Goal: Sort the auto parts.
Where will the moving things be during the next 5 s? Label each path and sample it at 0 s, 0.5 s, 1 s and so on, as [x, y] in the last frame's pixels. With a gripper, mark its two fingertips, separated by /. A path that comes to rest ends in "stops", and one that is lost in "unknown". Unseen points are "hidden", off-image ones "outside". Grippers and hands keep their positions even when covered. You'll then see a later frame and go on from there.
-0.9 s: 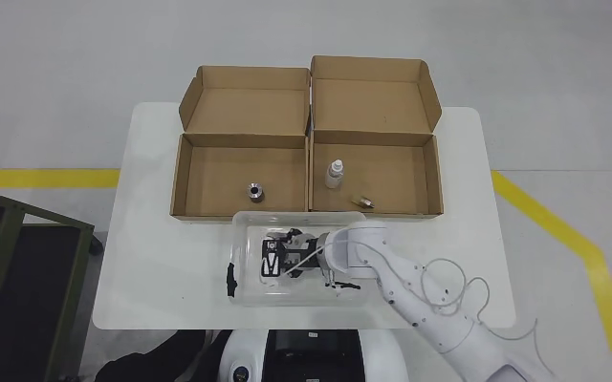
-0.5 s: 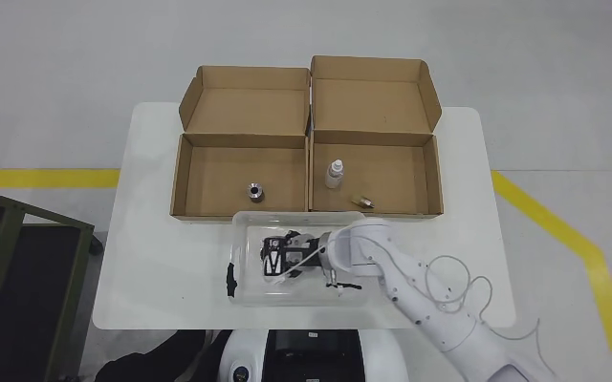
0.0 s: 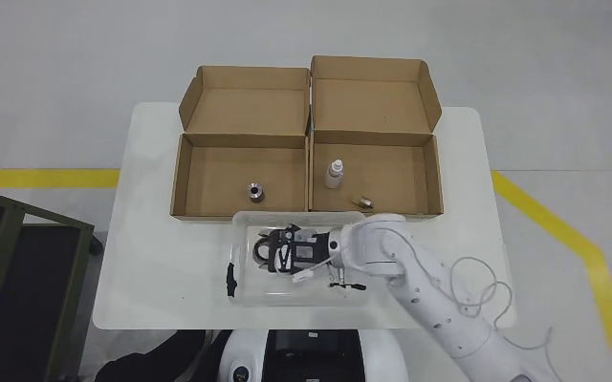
dark cylindrical metal sleeve: [266, 251] [250, 244] [271, 220] [293, 196] [315, 172] [298, 179] [281, 187] [265, 194] [264, 179] [273, 182] [279, 185]
robot's right gripper: [261, 265]/[262, 236] [243, 261]/[246, 227] [252, 234]/[258, 195] [276, 203]/[285, 160] [305, 192]/[316, 147] [287, 203]/[296, 161] [261, 219]/[268, 181] [254, 211]/[262, 180] [253, 192]/[264, 166] [262, 184]/[273, 161] [267, 188]/[278, 167]

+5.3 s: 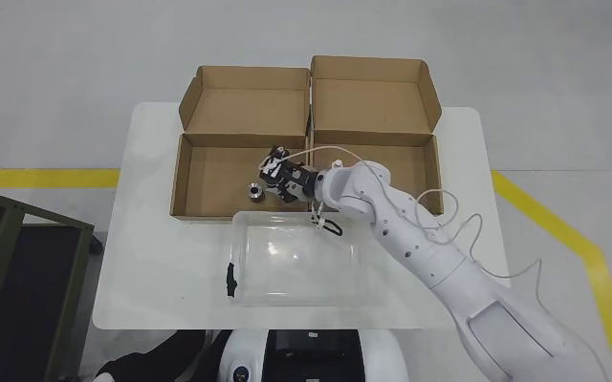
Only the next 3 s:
robot's right gripper: [267, 189]/[278, 168] [267, 192]/[277, 171] [259, 195]/[276, 158] [261, 206]/[286, 147] [310, 212]/[344, 149] [366, 215]/[408, 162] [400, 228]/[446, 181]

